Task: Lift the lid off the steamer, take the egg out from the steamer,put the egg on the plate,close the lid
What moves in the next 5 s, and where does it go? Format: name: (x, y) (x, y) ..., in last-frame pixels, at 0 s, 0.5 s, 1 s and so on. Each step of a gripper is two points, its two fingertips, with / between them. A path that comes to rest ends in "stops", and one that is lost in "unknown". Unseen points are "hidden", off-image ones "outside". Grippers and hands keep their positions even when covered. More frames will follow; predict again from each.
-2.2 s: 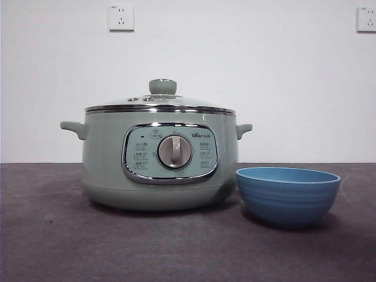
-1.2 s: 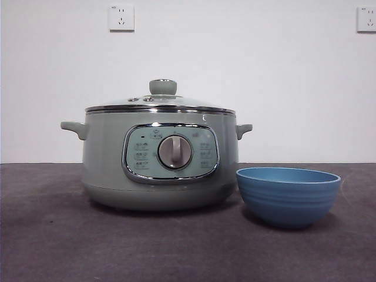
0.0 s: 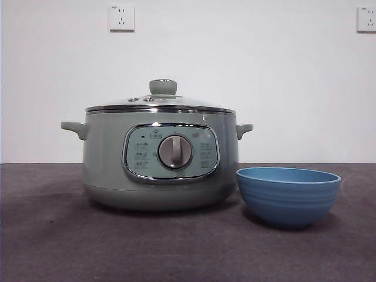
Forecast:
glass lid with green knob: (160, 100) (160, 100) (160, 100) (160, 100) (160, 100) (160, 100) (160, 100) (160, 98) (158, 59) hidden hidden
left gripper: outside outside (124, 27)/(159, 4) (139, 57)/(174, 41) (148, 84)/(184, 73) (150, 92)/(183, 86) (150, 93)/(176, 92) (151, 91)/(177, 89) (144, 42)/(172, 40) outside outside
right gripper: outside outside outside outside outside outside outside outside outside (220, 4)/(260, 47) (175, 47)/(219, 76)

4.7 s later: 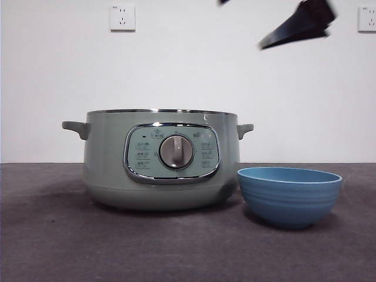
brown egg: hidden hidden hidden hidden hidden (241, 15) (290, 84) (286, 160) hidden hidden hidden
right gripper: (220, 4)/(260, 47) (147, 74)/(192, 94) (135, 131)/(178, 138) (139, 155)/(169, 159) (152, 132)/(177, 136) (222, 14)/(251, 24) (268, 87)/(305, 89) (263, 169)/(298, 170) (257, 196)/(292, 198) (243, 143)/(280, 149) outside

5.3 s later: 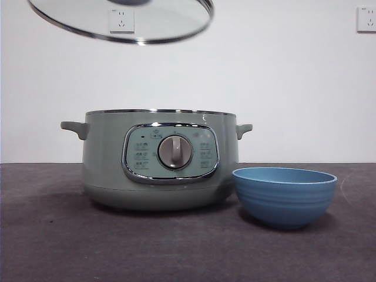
glass lid with green knob: (121, 8) (153, 58) (160, 82) (162, 94) (161, 98) stops
left gripper: outside (144, 36)/(172, 39) (151, 63)/(178, 66) (153, 78)/(179, 81) (151, 87)/(178, 88) (150, 91)/(177, 91) (151, 91)/(177, 91) (151, 91)/(177, 91) (150, 93)/(182, 91) (125, 51)/(158, 48) (98, 2)/(130, 0)

